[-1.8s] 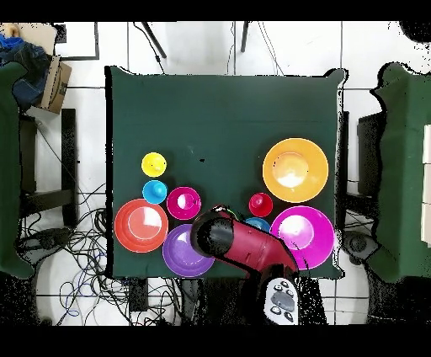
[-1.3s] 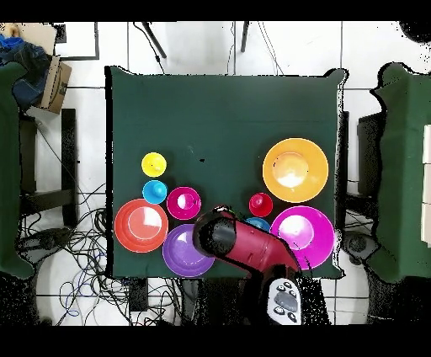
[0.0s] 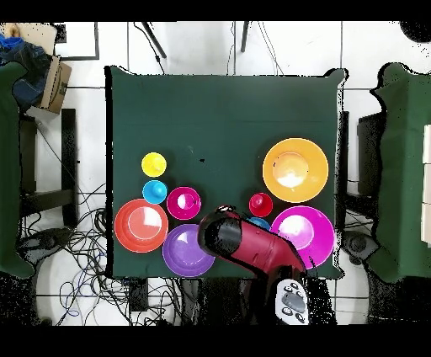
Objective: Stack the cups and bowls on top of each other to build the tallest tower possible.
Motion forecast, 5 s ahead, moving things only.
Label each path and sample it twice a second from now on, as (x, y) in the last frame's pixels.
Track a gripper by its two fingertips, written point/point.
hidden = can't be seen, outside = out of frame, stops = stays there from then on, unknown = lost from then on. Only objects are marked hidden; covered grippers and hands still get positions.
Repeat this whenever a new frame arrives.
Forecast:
gripper: (232, 214)/(240, 225) (232, 214)/(240, 224) (232, 214)/(240, 224) (233, 215)/(242, 225) (232, 216)/(241, 226) (232, 216)/(241, 225) (231, 211)/(241, 218) (235, 205)/(247, 212) (233, 202)/(245, 209) stops

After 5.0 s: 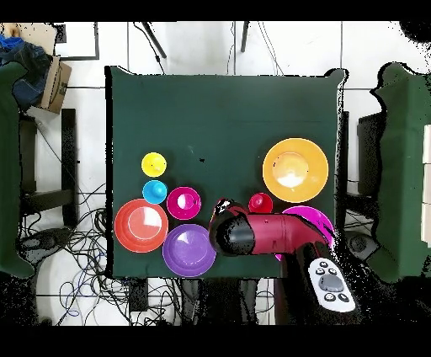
gripper: (231, 202)/(243, 208) (224, 202)/(236, 208) (219, 203)/(231, 208) (219, 203)/(231, 208) (219, 204)/(231, 210) stops

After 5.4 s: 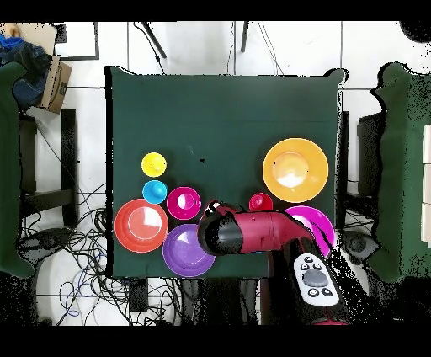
gripper: (222, 205)/(235, 210) (223, 209)/(235, 214) (224, 209)/(236, 215) (224, 207)/(236, 212) (227, 208)/(239, 213) (226, 206)/(238, 210) (223, 208)/(236, 210) (218, 207)/(232, 207) (213, 204)/(226, 204) stops

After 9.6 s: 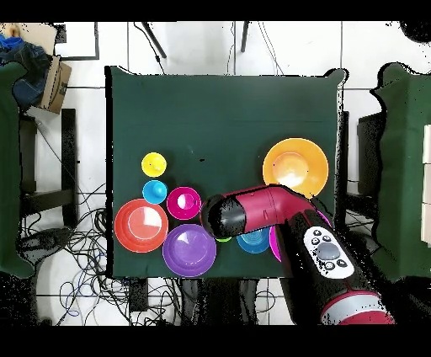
gripper: (219, 206)/(232, 207) (219, 205)/(232, 206) (218, 203)/(231, 204) (218, 201)/(232, 202) (220, 199)/(234, 201) (226, 197)/(239, 198) (227, 197)/(240, 198) (227, 197)/(240, 198) (230, 194)/(243, 196) (232, 192)/(246, 194) (232, 191)/(246, 193)

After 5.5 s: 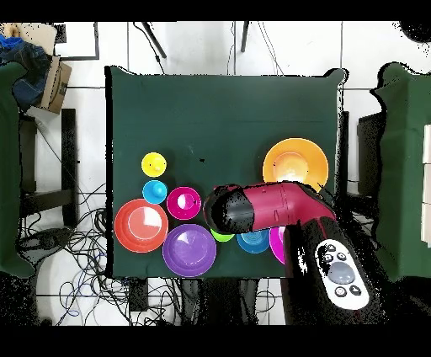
gripper: (231, 191)/(245, 193) (225, 190)/(239, 192) stops

